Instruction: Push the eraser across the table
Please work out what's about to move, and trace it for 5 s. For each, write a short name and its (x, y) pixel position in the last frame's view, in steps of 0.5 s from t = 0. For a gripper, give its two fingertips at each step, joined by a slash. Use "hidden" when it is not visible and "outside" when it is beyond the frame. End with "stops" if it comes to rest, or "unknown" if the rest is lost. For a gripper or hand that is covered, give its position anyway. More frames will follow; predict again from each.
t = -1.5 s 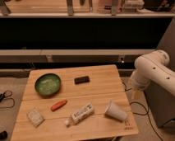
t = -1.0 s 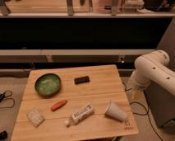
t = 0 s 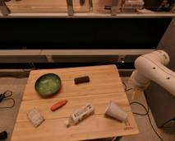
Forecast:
robot's right gripper: (134, 100)/(130, 84) (134, 100)/(130, 84) (130, 95)/(125, 76) (127, 91)/(122, 74) (123, 87)/(118, 71) (119, 85)/(114, 69) (117, 85)/(113, 69) (115, 84)/(111, 69) (114, 84)/(109, 69) (113, 83)/(108, 68) (111, 83)/(107, 68)

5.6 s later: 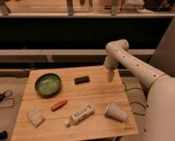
robot's right gripper: (109, 82)/(105, 68) (109, 82)/(104, 68) (107, 81)/(103, 68) (105, 80)/(102, 69) (103, 76)/(102, 73) (98, 76)/(97, 75) (94, 77)/(94, 76) (91, 78)/(91, 77) (87, 79)/(87, 78) (84, 81)/(83, 80) (83, 82)/(83, 81)

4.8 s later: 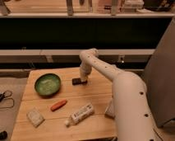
black rectangular eraser: (80, 81) (79, 81) (78, 82) (78, 82) (77, 83) (76, 83) (75, 84) (74, 84) (73, 85) (72, 85) (71, 85)
robot's right gripper: (83, 82)/(83, 81) (82, 82)/(82, 81) (82, 82)/(81, 82) (81, 83)/(81, 82) (80, 83)/(80, 82) (80, 83)/(79, 83) (79, 84)/(78, 83) (77, 85)/(77, 84) (76, 85)/(76, 84) stops

